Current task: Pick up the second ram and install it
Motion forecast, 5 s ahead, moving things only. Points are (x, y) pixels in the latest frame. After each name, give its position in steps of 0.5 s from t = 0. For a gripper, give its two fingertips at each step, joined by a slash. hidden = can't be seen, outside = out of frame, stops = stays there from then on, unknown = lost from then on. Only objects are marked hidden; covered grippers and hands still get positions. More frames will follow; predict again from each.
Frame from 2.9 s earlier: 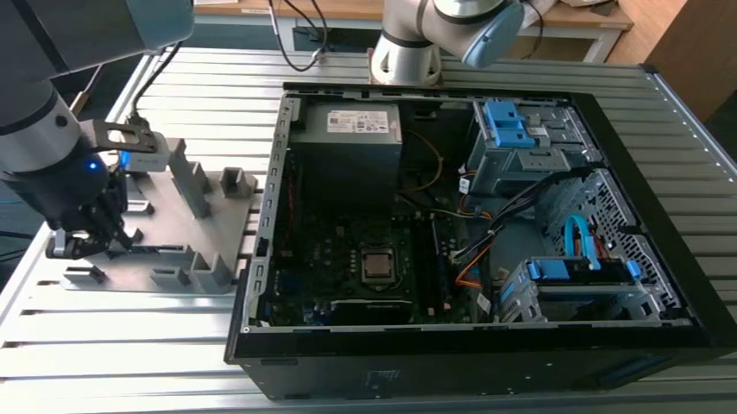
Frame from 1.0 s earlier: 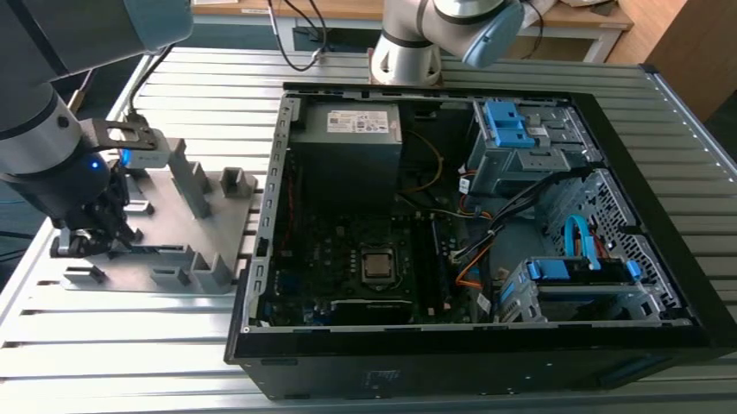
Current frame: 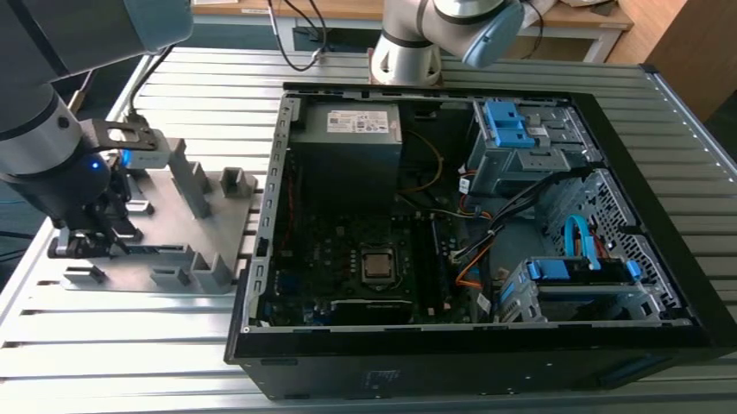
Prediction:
gripper: (126, 234)/(119, 252) (128, 237)/(121, 255) (129, 239)/(122, 257) (131, 240)/(124, 258) (132, 242)/(125, 260) (133, 244)/(127, 262) (134, 244)/(128, 262) (136, 244)/(130, 262) (138, 242)/(132, 259) stops

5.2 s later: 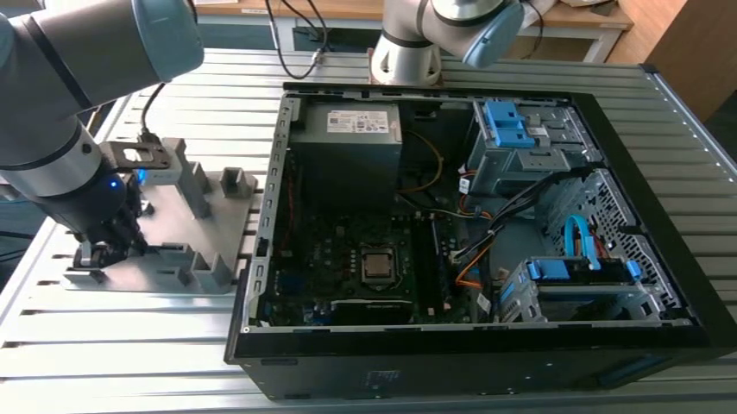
green RAM stick: (135, 252) (134, 250) (134, 250) (134, 250) (134, 250) (130, 246) (127, 243) (124, 239) (122, 236) (119, 233) (117, 231)
gripper: (136, 246)/(134, 254) (136, 249)/(135, 251) (136, 249)/(135, 251) (136, 249)/(135, 251) (135, 248)/(134, 251) (132, 244)/(131, 246) (129, 240)/(128, 242) (127, 237)/(126, 239) (124, 234)/(123, 236) (122, 231)/(121, 234) (120, 228)/(119, 231)

